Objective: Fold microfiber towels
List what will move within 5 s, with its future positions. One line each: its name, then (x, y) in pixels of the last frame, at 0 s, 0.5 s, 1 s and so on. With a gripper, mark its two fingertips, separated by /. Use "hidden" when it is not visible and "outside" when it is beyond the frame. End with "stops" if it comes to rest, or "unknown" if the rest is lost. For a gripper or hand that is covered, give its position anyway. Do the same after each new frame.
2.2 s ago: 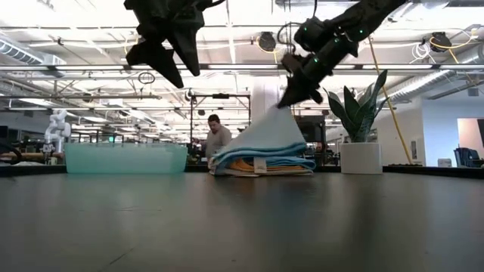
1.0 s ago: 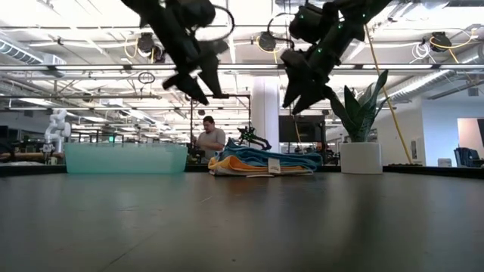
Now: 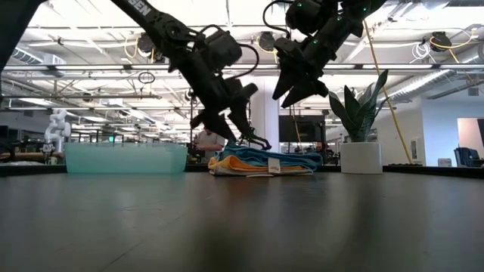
white microfiber towel: (265, 153) (257, 153) (244, 153) (244, 153) (244, 153) (244, 153) (244, 153) (245, 155) (236, 154) stops
stack of folded towels: (264, 162) (260, 164) (253, 165) (253, 165) (253, 165) (253, 165) (253, 165) (253, 165) (240, 165) stops
robot's left gripper: (237, 140)/(250, 134) (210, 172)/(224, 172) (216, 124)/(229, 120) (204, 121)/(217, 119) (209, 146)/(222, 145) (204, 145)/(218, 144) (207, 155)/(220, 154) (210, 155)/(211, 155) (208, 152)/(212, 152) (195, 149)/(200, 149) (194, 149)/(199, 150)
robot's right gripper: (274, 99)/(283, 107) (275, 99)/(283, 107) (269, 104)/(277, 111) (270, 145)/(276, 147) (273, 147)/(273, 147) (273, 147)/(273, 147) (274, 148)/(274, 148) (276, 148)/(276, 148) (278, 149)/(278, 149) (276, 149)/(276, 149) (276, 156)/(276, 156)

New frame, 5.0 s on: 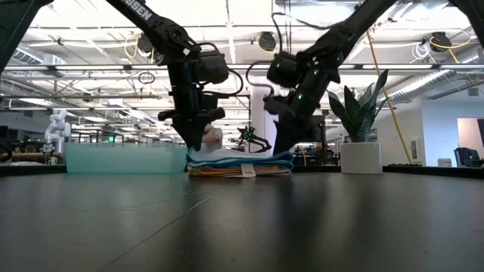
white microfiber towel: (234, 154) (233, 155) (254, 156) (254, 156) (254, 156) (254, 156) (254, 156) (254, 156) (253, 156) stops
stack of folded towels: (240, 165) (240, 166) (261, 165) (261, 165) (261, 165) (261, 165) (261, 165) (261, 165) (259, 165) stops
robot's left gripper: (194, 149)/(199, 150) (190, 134)/(195, 135) (200, 89)/(205, 88) (219, 76)/(223, 74) (235, 109)/(239, 109) (234, 154)/(234, 154) (233, 143)/(233, 143) (244, 143)/(244, 143) (239, 167)/(239, 167) (240, 145)/(240, 145) (241, 72)/(241, 72)
robot's right gripper: (276, 156)/(276, 156) (278, 173)/(278, 173) (305, 130)/(305, 130) (342, 66)/(342, 66) (340, 90)/(340, 91) (334, 82)/(334, 82) (335, 82)/(335, 82) (334, 83)/(334, 83) (333, 83)/(333, 83) (347, 82)/(347, 82) outside

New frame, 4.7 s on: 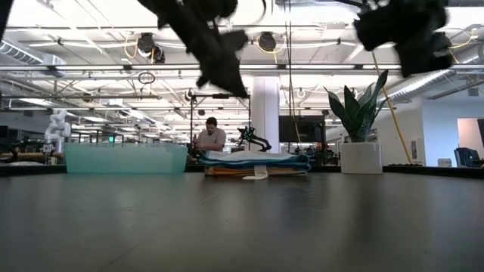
green microfiber towel: hidden hidden hidden hidden hidden hidden hidden hidden (374, 117) (278, 93) (318, 118)
robot's left gripper: (246, 102)/(247, 101) (240, 73)/(241, 72) (237, 75)/(239, 74) (237, 75)/(239, 74) stops
robot's right gripper: (399, 76)/(399, 76) outside outside outside outside outside outside outside (341, 5)/(341, 5) outside outside

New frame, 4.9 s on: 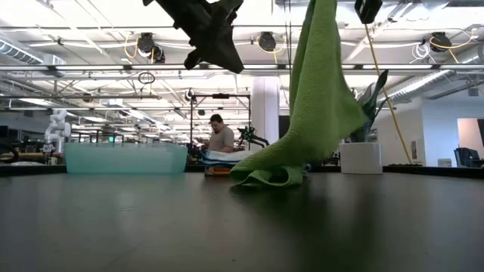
green microfiber towel: (312, 113) (342, 136) (393, 153) (371, 160) (349, 168) (315, 172) (295, 161) (299, 156) (299, 157) (299, 157) (291, 152)
robot's left gripper: (240, 72)/(242, 69) (250, 97)/(252, 95) (266, 101)/(267, 99) (274, 107)/(277, 100) (264, 94)/(266, 85) (256, 89)/(258, 79) (232, 111)/(234, 104) (238, 153)/(240, 147) (239, 162)/(239, 161) (246, 173)/(246, 172) (237, 182)/(237, 182)
robot's right gripper: outside outside (445, 49)/(445, 49) (415, 103)/(415, 103) (334, 160)/(334, 160) (308, 178)/(308, 178) (272, 114)/(272, 114) (292, 84)/(292, 84) stops

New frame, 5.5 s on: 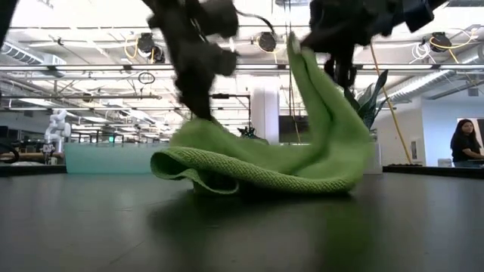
green microfiber towel: (281, 145) (256, 91) (245, 91) (242, 95) (253, 78) (254, 87) (251, 110) (255, 134) (268, 164) (275, 177) (275, 177)
robot's left gripper: (211, 131)/(211, 131) (185, 18)/(185, 18) (171, 2)/(171, 2) (169, 8)/(169, 8) (171, 12)/(171, 12) (168, 17)/(168, 17) (138, 50)/(138, 50) (108, 95)/(108, 95) (103, 121)/(108, 114) (138, 127)/(150, 122) (142, 127)/(153, 123)
robot's right gripper: (297, 54)/(297, 54) outside (348, 31)/(348, 31) (351, 64)/(351, 64) (343, 22)/(343, 22) (341, 36)/(341, 36) (370, 66)/(370, 66) (414, 98)/(414, 98) (464, 111)/(463, 118) (444, 111)/(441, 120) (472, 155)/(465, 162)

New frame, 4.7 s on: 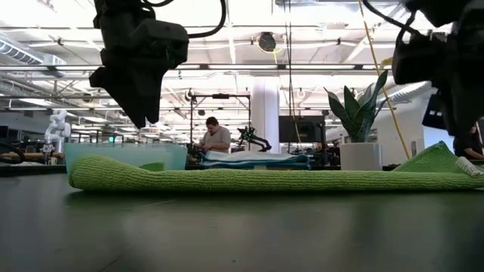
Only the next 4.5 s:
green microfiber towel: (275, 177) (275, 177) (275, 177) (292, 169) (299, 175) (303, 181) stops
robot's left gripper: (141, 127)/(153, 123) (142, 127)/(154, 122) (149, 126)/(161, 120) (149, 126)/(161, 120) (149, 126)/(161, 120) (150, 126)/(161, 120) (150, 125)/(161, 120) (153, 126)/(164, 121) (136, 138)/(142, 123) (136, 145)/(144, 132)
robot's right gripper: (463, 121)/(458, 130) (466, 152)/(459, 159) (443, 149)/(435, 154) (464, 124)/(464, 124) outside outside outside outside (400, 40)/(391, 59) (387, 48)/(378, 65)

